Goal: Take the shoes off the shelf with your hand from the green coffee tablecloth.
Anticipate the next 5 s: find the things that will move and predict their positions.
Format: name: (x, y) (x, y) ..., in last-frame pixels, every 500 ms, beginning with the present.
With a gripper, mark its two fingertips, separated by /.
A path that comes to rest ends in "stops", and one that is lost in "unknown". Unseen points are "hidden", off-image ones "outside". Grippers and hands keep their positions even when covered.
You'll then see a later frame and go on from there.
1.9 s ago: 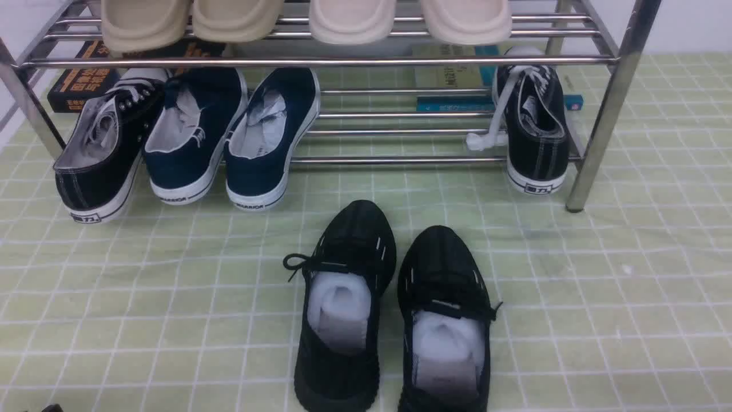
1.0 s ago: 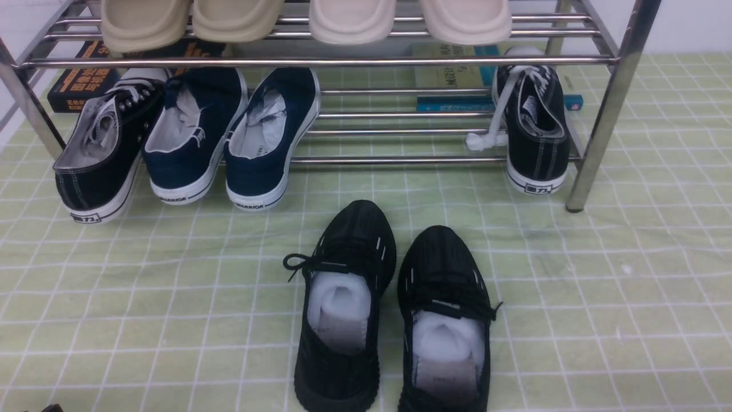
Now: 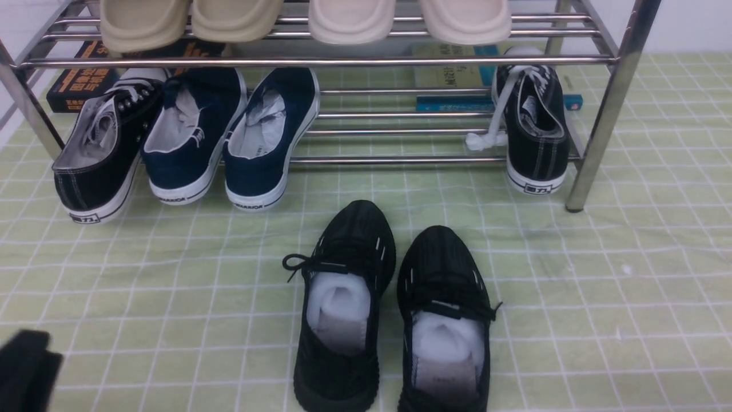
navy slip-on shoe: (271, 137) (271, 137) (271, 137) (271, 137) (271, 137) (271, 137) (261, 143) (230, 167) (191, 285) (172, 321) (178, 326)
robot's left gripper: (28, 363)/(13, 345) (87, 253)/(87, 253) (199, 159)/(204, 158) (236, 124)/(270, 122) (243, 120)/(275, 122) (254, 122)/(270, 123) (258, 116)/(261, 116) (236, 98)/(241, 97) (151, 261)/(155, 261) (144, 320)/(148, 319) (158, 329)/(163, 329)

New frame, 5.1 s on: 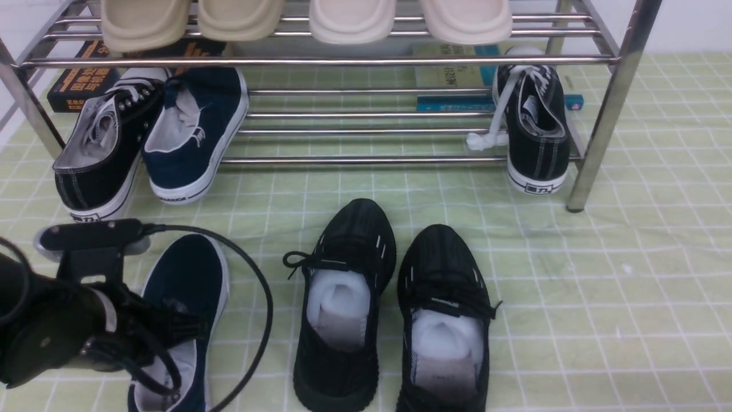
navy slip-on shoe: (180, 327) (170, 332) (160, 336) stops
navy slip-on shoe: (194, 134) (194, 134) (194, 134) (194, 134) (194, 134) (194, 134) (194, 134) (210, 151) (231, 188) (214, 263) (226, 295)
robot's left gripper: (163, 334)/(167, 334) (122, 344)/(136, 342) (74, 297)/(113, 291) (141, 188)/(141, 188) (187, 142)/(206, 140) (201, 131)/(237, 133) (205, 146)/(236, 150) (246, 164)/(250, 164) (265, 191)/(269, 191) (257, 296)/(261, 296) (288, 296)/(293, 296)

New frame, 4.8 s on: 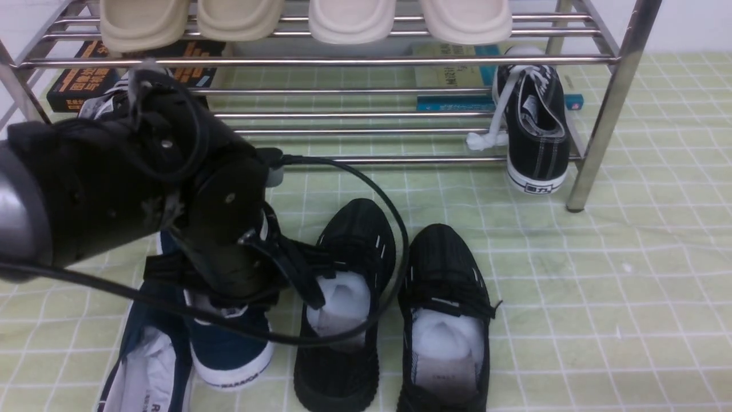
navy slip-on shoe: (223, 291) (231, 302) (240, 314) (248, 325) stops
robot's left gripper: (274, 303)/(278, 303) (283, 318)/(287, 318) (259, 355)/(263, 355) (260, 365)/(282, 364) (219, 295)/(248, 295) (109, 389)/(109, 389) (127, 397)/(128, 398) outside outside outside outside

